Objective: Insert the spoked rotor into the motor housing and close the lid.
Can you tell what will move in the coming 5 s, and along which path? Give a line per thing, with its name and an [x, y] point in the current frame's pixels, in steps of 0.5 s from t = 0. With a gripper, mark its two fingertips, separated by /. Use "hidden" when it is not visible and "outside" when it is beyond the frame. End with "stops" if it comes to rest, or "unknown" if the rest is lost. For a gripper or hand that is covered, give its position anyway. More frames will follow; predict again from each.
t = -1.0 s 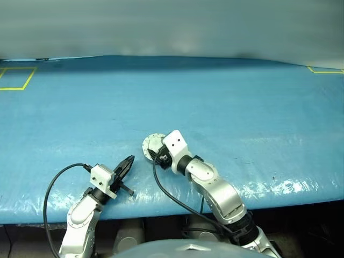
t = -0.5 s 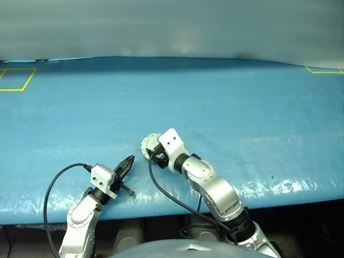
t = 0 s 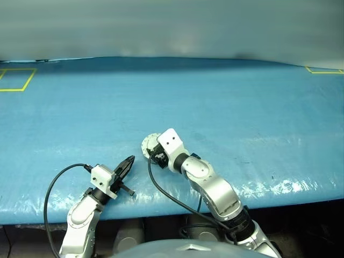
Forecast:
round silver motor housing: [155, 148] [155, 148] [156, 149] [156, 150] [156, 150] [158, 150] [160, 150] [160, 150] [160, 150] [159, 147] [160, 143]
left gripper: [133, 155]/[134, 156] [129, 156]/[131, 157] [132, 147]/[134, 148] [140, 138]/[141, 139] [147, 141]/[148, 143] [149, 142]/[150, 143] [151, 142]/[151, 144] [151, 142]/[151, 144] [150, 142]/[150, 144] [146, 141]/[146, 143] [139, 133]/[138, 135]
right gripper: [147, 148]/[162, 139] [147, 148]/[162, 139] [146, 150]/[162, 140] [146, 151]/[162, 141] [146, 151]/[162, 141] [153, 157]/[170, 145] [164, 163]/[180, 153] [164, 155]/[177, 158] [160, 151]/[166, 158] [166, 148]/[168, 155] [168, 144]/[170, 151]

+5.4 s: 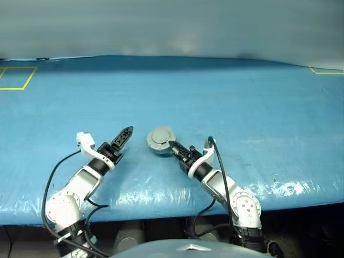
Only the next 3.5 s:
round silver motor housing: [161, 140] [152, 132] [139, 130] [141, 131] [135, 116] [139, 100] [126, 106] [131, 105]
left gripper: [133, 126]/[132, 129] [136, 128]/[137, 138] [141, 126]/[144, 145] [141, 125]/[142, 137] [136, 109]/[137, 117] [141, 94]/[141, 99] [130, 100]/[132, 105] [107, 147]/[128, 149]
right gripper: [169, 141]/[171, 148] [160, 134]/[162, 140] [148, 133]/[150, 139] [150, 133]/[152, 140] [154, 139]/[170, 134] [163, 144]/[183, 132] [164, 149]/[184, 138] [164, 151]/[183, 140]

